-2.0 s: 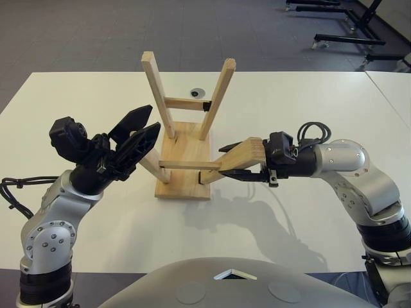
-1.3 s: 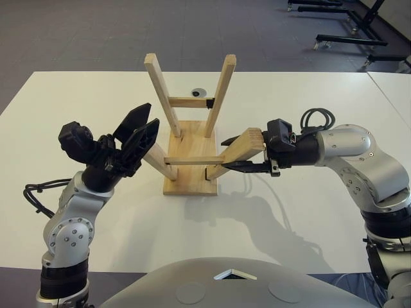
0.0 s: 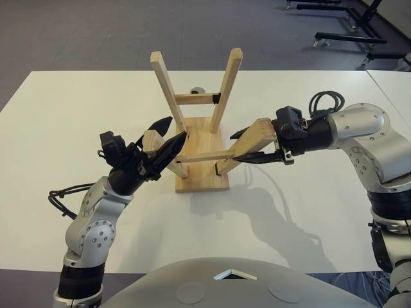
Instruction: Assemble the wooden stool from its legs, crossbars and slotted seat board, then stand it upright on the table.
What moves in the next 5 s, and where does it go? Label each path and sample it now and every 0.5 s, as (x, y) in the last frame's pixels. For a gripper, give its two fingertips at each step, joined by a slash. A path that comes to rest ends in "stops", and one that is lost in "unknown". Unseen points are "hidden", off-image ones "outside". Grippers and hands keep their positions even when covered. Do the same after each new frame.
wooden stool: (204, 132) (204, 139) (213, 141) (213, 140) (211, 139) (211, 138) (210, 137) (211, 138) (215, 136) (215, 133) (217, 132)
left gripper: (172, 117)/(186, 132) (175, 126)/(190, 142) (187, 130)/(200, 148) (191, 128)/(204, 146) (190, 127)/(203, 144) (190, 125)/(203, 143) (190, 126)/(203, 144) (190, 126)/(202, 144) (194, 124)/(207, 142) (195, 121)/(208, 138) (200, 126)/(213, 144)
right gripper: (230, 137)/(232, 158) (222, 133)/(225, 175) (250, 89)/(260, 141) (286, 16)/(319, 79) (236, 98)/(250, 163) (295, 39)/(303, 86) (288, 89)/(292, 128) (274, 113)/(278, 150) (271, 113)/(273, 151) (271, 109)/(272, 146) (282, 99)/(283, 134)

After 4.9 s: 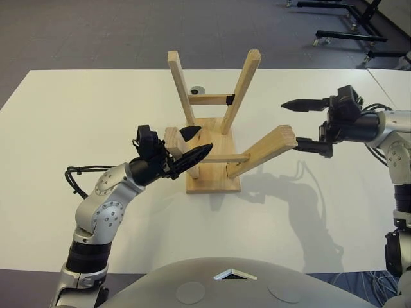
wooden stool: (217, 132) (216, 132) (214, 132) (214, 131) (215, 131) (216, 131) (215, 132) (210, 134) (200, 137) (191, 139) (190, 140)
left gripper: (201, 127)/(213, 144) (195, 120)/(210, 140) (189, 113)/(206, 136) (186, 103)/(207, 131) (197, 81)/(222, 120) (183, 53)/(214, 92) (147, 45)/(182, 74) (135, 68)/(166, 97) (123, 73)/(155, 103) (112, 78)/(145, 108) (117, 81)/(148, 107)
right gripper: (281, 105)/(280, 141) (289, 72)/(297, 107) (297, 39)/(315, 74) (302, 13)/(327, 47) (297, 15)/(319, 44) (294, 16)/(311, 42) (295, 16)/(316, 26) (291, 27)/(318, 21) (275, 53)/(284, 63) (265, 76)/(263, 101) (287, 72)/(279, 99)

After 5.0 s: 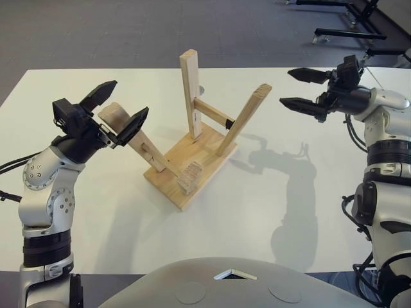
wooden stool: (190, 140) (187, 141) (197, 148) (203, 151) (203, 151) (202, 151) (202, 151) (208, 163) (216, 181) (224, 194) (225, 188)
left gripper: (117, 81)/(148, 107) (108, 71)/(141, 97) (91, 73)/(127, 100) (79, 100)/(113, 126) (111, 154)/(136, 178) (157, 169)/(175, 194) (167, 176)/(178, 194) (168, 185)/(174, 197) (168, 192)/(168, 204) (165, 198)/(164, 212) (155, 197)/(163, 223)
right gripper: (287, 72)/(279, 99) (244, 92)/(259, 130) (250, 124)/(278, 177) (285, 111)/(305, 161) (303, 99)/(296, 131) (258, 155)/(250, 185) (238, 170)/(236, 191) (239, 180)/(240, 195) (251, 195)/(250, 207) (263, 205)/(261, 216) (277, 192)/(278, 209)

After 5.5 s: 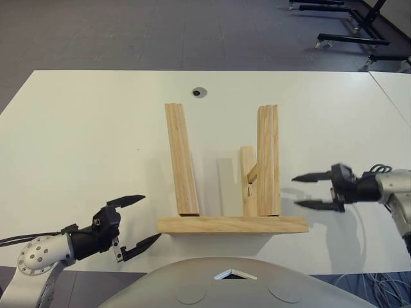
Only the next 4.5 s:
wooden stool: (227, 182) (228, 181) (232, 184) (230, 193) (237, 199) (176, 127) (165, 105) (170, 99) stops
left gripper: (145, 197)/(161, 234) (151, 196)/(165, 234) (156, 197)/(167, 231) (154, 192)/(159, 211) (107, 152)/(111, 158) (99, 154)/(103, 157) (110, 160)/(114, 163) (123, 164)/(127, 167) (126, 172)/(131, 175) (136, 137)/(141, 140)
right gripper: (292, 180)/(294, 203) (290, 200)/(292, 230) (287, 217)/(289, 246) (285, 228)/(287, 249) (307, 221)/(308, 238) (231, 133)/(230, 128) (216, 103)/(216, 90) (223, 92)/(223, 74) (257, 50)/(270, 26) (215, 34)/(194, 58)

